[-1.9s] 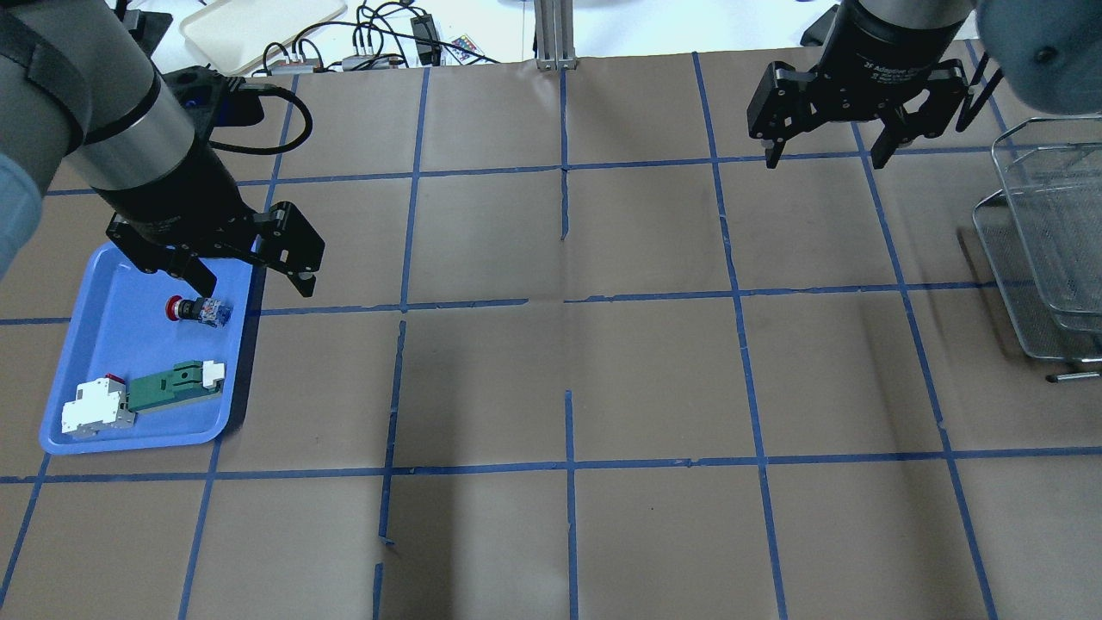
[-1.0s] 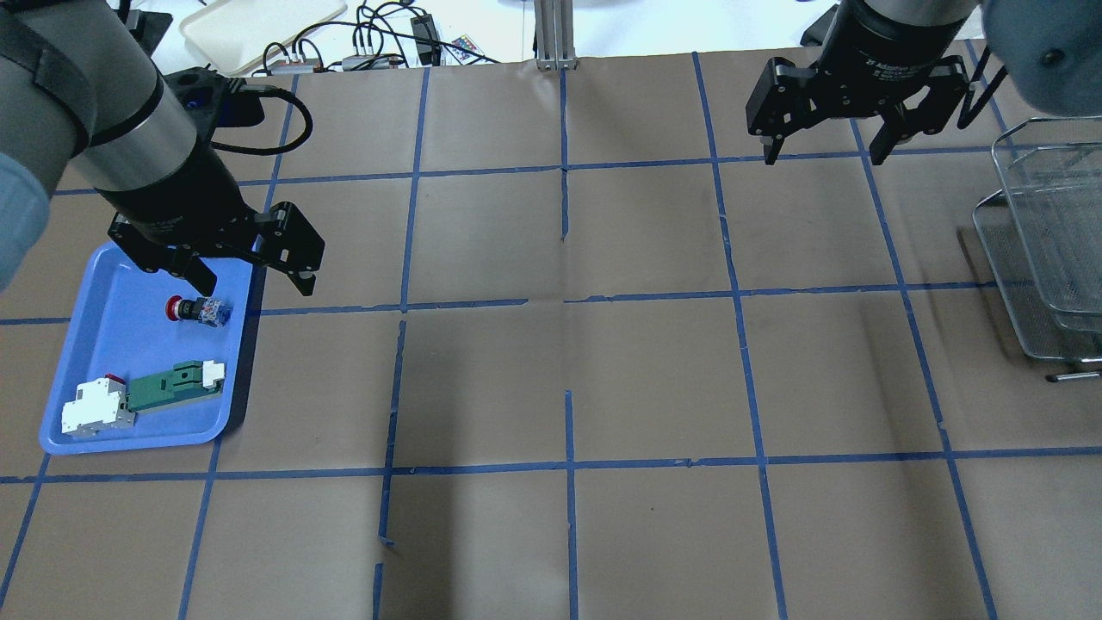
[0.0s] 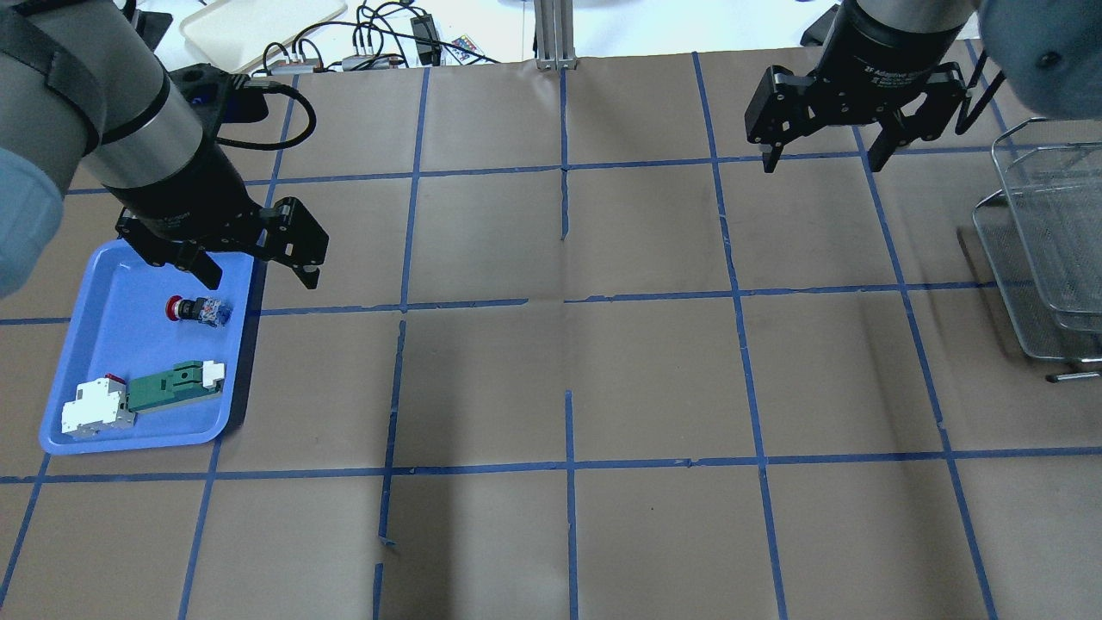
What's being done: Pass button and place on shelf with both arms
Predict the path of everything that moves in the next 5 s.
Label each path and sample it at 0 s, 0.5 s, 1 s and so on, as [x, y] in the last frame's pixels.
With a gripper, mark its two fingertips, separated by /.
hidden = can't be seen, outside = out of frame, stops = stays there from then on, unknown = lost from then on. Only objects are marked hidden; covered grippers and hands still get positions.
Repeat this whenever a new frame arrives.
robot's left gripper: [223, 282]/[312, 281] [185, 264]/[269, 252] [92, 260]/[169, 231] [39, 283]/[100, 239] [36, 310]/[77, 254] [98, 285]/[106, 222] [131, 274]/[127, 214] [99, 258]/[110, 205] [130, 282]/[146, 229] [151, 291]/[166, 239] [153, 308]/[170, 257]
robot's right gripper: [772, 162]/[869, 160] [771, 166]/[868, 164] [770, 166]/[867, 165] [769, 174]/[864, 173] stops

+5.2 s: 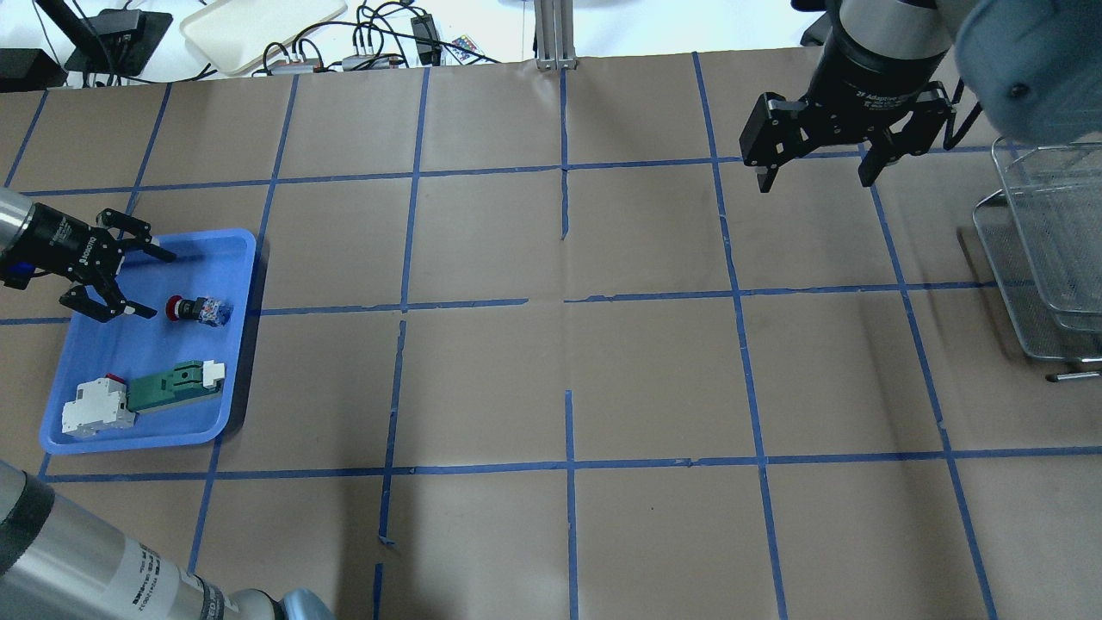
red push button: [196, 310] [196, 310] [196, 310] [196, 310] [196, 310] [191, 305] [197, 260] [292, 199] [460, 172] [545, 169] [606, 177]
robot's left gripper: [155, 313]/[173, 262] [163, 330]/[181, 278] [168, 331]/[184, 280] [172, 330]/[187, 284] [179, 325]/[189, 293] [176, 317]/[183, 295] [169, 275]/[175, 251] [275, 207]/[278, 182] [443, 190]/[443, 164] [536, 191]/[533, 164] [583, 199]/[578, 171]
robot's right gripper: [767, 181]/[860, 175] [766, 185]/[860, 179] [766, 186]/[859, 180] [766, 187]/[859, 182] [766, 188]/[858, 182] [766, 188]/[858, 182] [766, 187]/[859, 181] [769, 192]/[857, 171] [739, 193]/[802, 146] [735, 212]/[755, 141] [703, 238]/[700, 163]

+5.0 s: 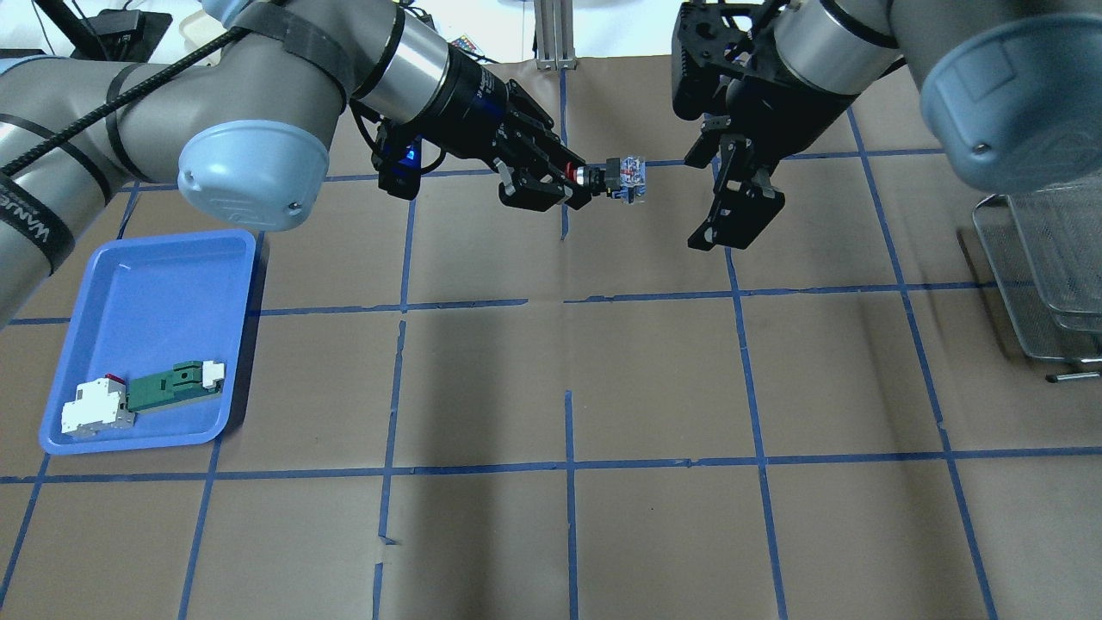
red push button: [610, 177] [627, 178] [631, 181] [632, 179] [632, 176] [630, 172] [627, 171] [627, 171] [627, 172] [765, 157] [929, 139]
robot's left gripper: [585, 199]/[580, 171] [603, 200]/[597, 171] [604, 205]/[597, 175] [608, 204]/[602, 172] [609, 202]/[603, 170] [609, 200]/[603, 168] [609, 200]/[603, 167] [606, 204]/[594, 154] [566, 190]/[550, 118] [401, 197]/[414, 119] [236, 229]/[300, 172]
robot's right gripper: [699, 240]/[695, 165] [671, 230]/[670, 154] [662, 225]/[667, 150] [649, 223]/[657, 148] [644, 224]/[651, 150] [642, 213]/[647, 163] [637, 207]/[639, 172] [636, 208]/[638, 173] [640, 207]/[642, 172] [737, 175]/[738, 141] [934, 160]/[931, 126]

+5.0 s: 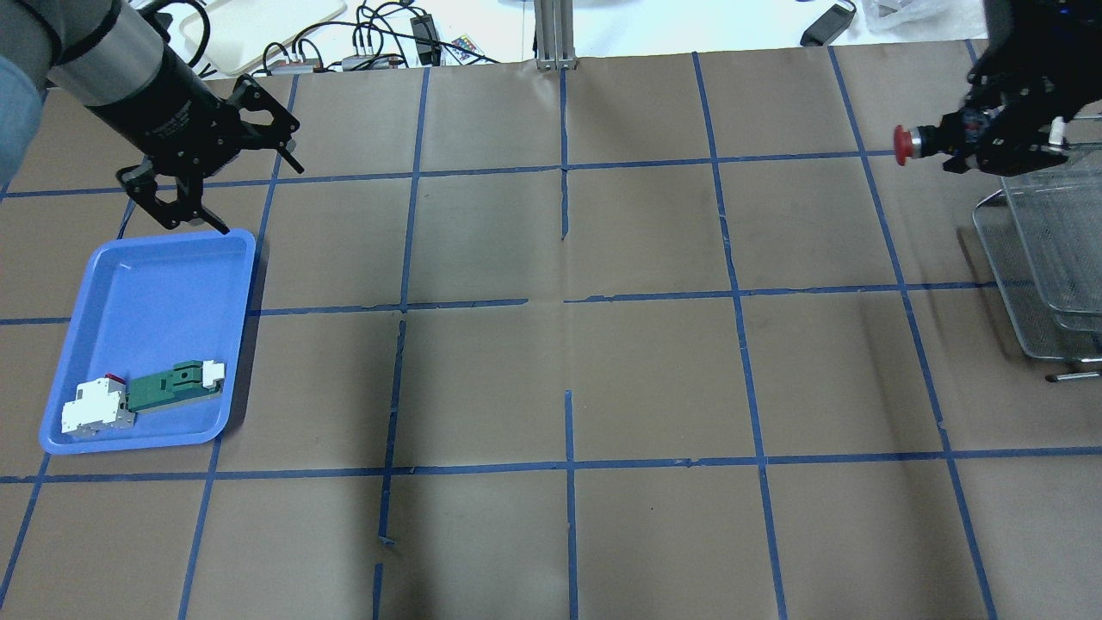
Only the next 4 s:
red push button: [940, 138] [1056, 174] [1089, 203] [1091, 209] stops
robot's left gripper: [230, 225]/[297, 169] [172, 202]/[263, 168] [227, 250]/[315, 247] [231, 270]/[314, 282] [210, 262]/[294, 275] [202, 266]/[286, 278] stops
robot's right gripper: [947, 161]/[944, 128] [1073, 193]/[1066, 162] outside outside outside [1040, 186]/[1043, 114] [833, 187]/[857, 121] [770, 177]/[834, 136] [775, 160]/[863, 149]

